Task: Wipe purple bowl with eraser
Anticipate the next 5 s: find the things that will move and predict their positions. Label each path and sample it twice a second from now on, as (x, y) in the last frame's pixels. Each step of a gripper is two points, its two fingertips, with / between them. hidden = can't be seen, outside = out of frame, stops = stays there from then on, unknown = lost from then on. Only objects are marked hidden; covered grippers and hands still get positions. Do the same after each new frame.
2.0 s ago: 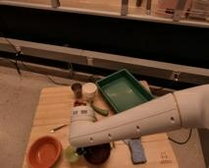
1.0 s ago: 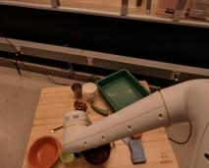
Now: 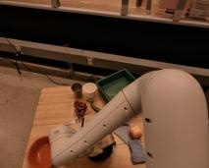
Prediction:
dark purple bowl: (100, 150) (101, 149) (100, 148) (100, 148) (102, 147) (98, 144) (96, 142) (100, 142) (99, 142) (97, 140) (99, 139)
eraser: (110, 141) (111, 141) (107, 142) (109, 142) (110, 141) (104, 137) hidden (107, 136) (106, 136) hidden (106, 134)
clear bottle with black cap: hidden (79, 149) (79, 149) (79, 149) (80, 150) (78, 149) hidden (80, 150) (80, 154) stops
robot's right gripper: (98, 146)/(97, 144) (99, 147)/(99, 145) (96, 148)/(95, 146) (97, 147)/(97, 146) (98, 147)/(98, 145) (94, 143)/(94, 142) (92, 141)/(91, 140) (96, 143)/(96, 142) (95, 143)/(95, 141) (93, 139)/(92, 137) (96, 140)/(95, 139)

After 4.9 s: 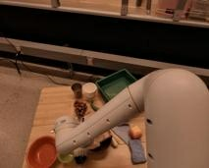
dark purple bowl: (99, 139) (102, 140) (99, 139) (98, 138) (99, 137) (101, 136) (101, 137) (99, 137) (97, 135) (100, 133) (104, 135)
eraser: (106, 133) (108, 135) hidden hidden (109, 131) (111, 134) (110, 133) (107, 129) (104, 126) (108, 128) (113, 133)
yellow banana-like item: (113, 139) (114, 138) (114, 138) (113, 138) (114, 138) (114, 138) (114, 138) (114, 138) (114, 138) (115, 138) (118, 138)
robot's right gripper: (95, 140)/(95, 138) (98, 141)/(97, 140) (95, 138)/(94, 137) (94, 135)/(93, 133) (98, 135)/(98, 134) (100, 139)/(100, 138) (98, 139)/(98, 138) (95, 133)/(95, 132) (94, 132)/(93, 130) (97, 132)/(96, 131) (102, 136)/(101, 135)

